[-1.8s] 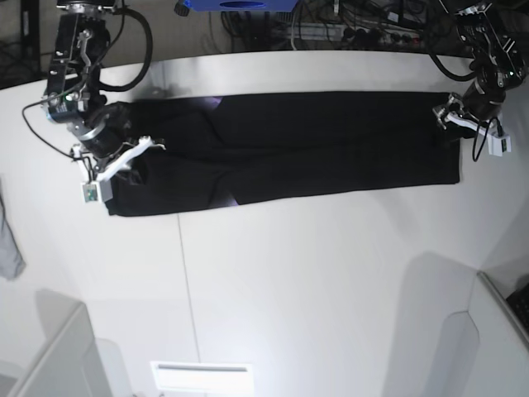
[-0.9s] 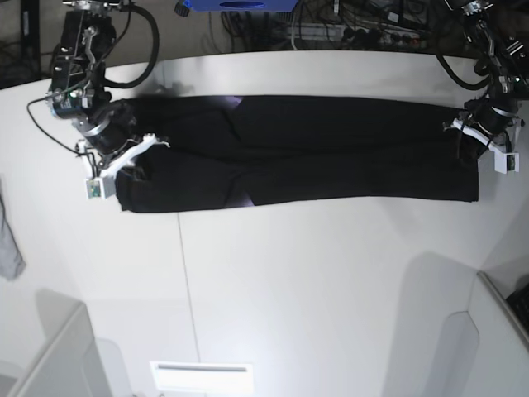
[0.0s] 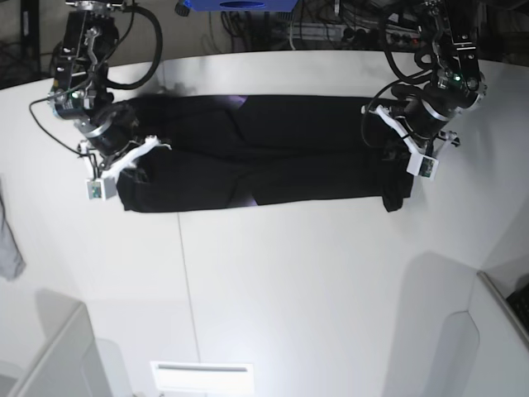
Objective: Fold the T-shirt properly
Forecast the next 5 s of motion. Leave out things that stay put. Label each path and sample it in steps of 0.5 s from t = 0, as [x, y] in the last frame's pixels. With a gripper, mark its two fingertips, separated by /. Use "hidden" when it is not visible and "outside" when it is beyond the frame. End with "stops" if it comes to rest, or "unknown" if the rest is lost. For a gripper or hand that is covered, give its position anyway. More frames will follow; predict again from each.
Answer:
black T-shirt with orange and purple print: [264, 152] [256, 152] [250, 152] [245, 153] [241, 153] stops
robot's left gripper: [383, 160]/[380, 158] [341, 152]/[338, 151] [314, 156]/[310, 155] [288, 166]/[285, 165] [276, 165]/[272, 163] [273, 165]/[270, 163] [278, 167]/[264, 161] [277, 166]/[247, 152] [322, 156]/[322, 156] [414, 151]/[414, 151] [388, 158]/[387, 158]
robot's right gripper: [147, 186]/[146, 186] [147, 186]/[146, 186] [147, 186]/[146, 186] [146, 186]/[146, 186] [147, 186]/[146, 186] [147, 186]/[146, 186] [147, 186]/[146, 186] [146, 186]/[146, 186] [113, 189]/[106, 186] [125, 185]/[106, 171] [131, 168]/[111, 156]

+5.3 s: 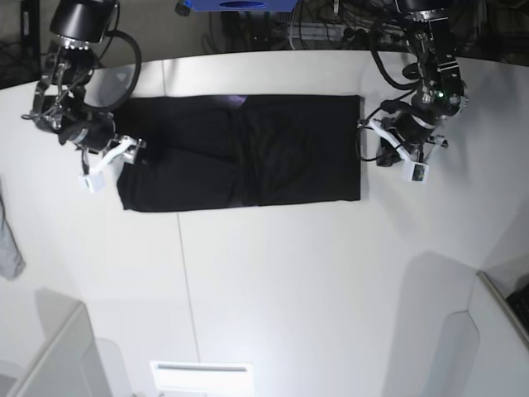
black T-shirt with orange and purple print: [238, 152] [238, 152] [233, 159] [252, 158] [270, 158] [283, 157] [287, 157] [289, 157] [289, 155] [291, 152] [294, 149]
robot's left gripper: [377, 166]/[377, 166] [369, 165]/[369, 165] [340, 168]/[340, 168] [339, 169]/[339, 169] [339, 168]/[339, 168] [339, 166]/[339, 166] [348, 162]/[347, 162] [374, 148]/[373, 148] [407, 130]/[406, 130] [419, 127]/[419, 127] [431, 127]/[431, 127]
robot's right gripper: [155, 165]/[134, 157] [153, 164]/[141, 160] [148, 180]/[146, 179] [207, 185]/[205, 184] [245, 182]/[242, 182] [278, 178]/[275, 178] [298, 160]/[295, 160] [306, 158]/[295, 158] [327, 158]/[297, 162] [368, 155]/[338, 164] [396, 150]/[368, 167]

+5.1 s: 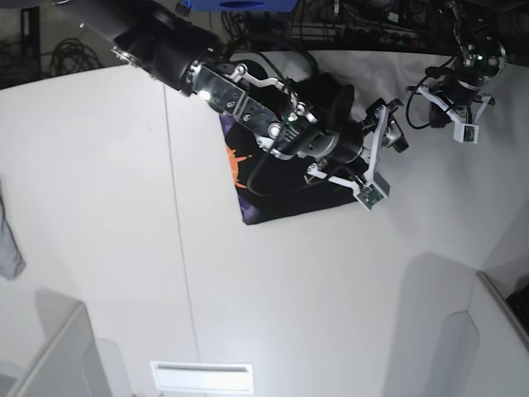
black T-shirt with orange and purple print: [294, 149] [294, 149] [294, 149] [294, 149] [293, 148] [291, 147] [286, 144] [278, 139] [268, 136] [264, 143] [264, 145]
robot's left gripper: [431, 128]/[431, 128] [401, 134]/[400, 134] [383, 150]/[343, 137] [361, 162]/[325, 158] [351, 167]/[317, 165] [327, 163]/[323, 162] [314, 165]/[309, 163] [292, 171]/[289, 166] [272, 166]/[272, 160] [252, 174]/[253, 168] [251, 177]/[252, 171]
robot's right gripper: [404, 155]/[374, 174] [272, 207]/[271, 207] [228, 195]/[228, 195] [218, 187]/[218, 187] [218, 186]/[218, 186] [185, 193]/[185, 193] [157, 179]/[157, 179] [144, 159]/[143, 159] [128, 139]/[128, 139] [126, 130]/[126, 130] [126, 138]/[126, 137]

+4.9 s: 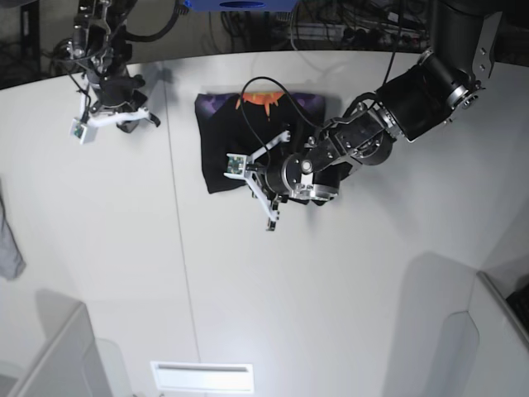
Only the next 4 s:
robot's left gripper: [251, 174]/[252, 168] [247, 209]/[254, 176] [227, 246]/[236, 202] [308, 257]/[308, 257] [360, 158]/[360, 158] [379, 82]/[378, 82] [399, 10]/[399, 10] outside outside
robot's right gripper: [126, 135]/[126, 134] [127, 137]/[127, 136] [127, 136]/[127, 136] [114, 138]/[113, 138] [130, 112]/[129, 113] [112, 79]/[112, 79] [105, 6]/[104, 6] outside outside

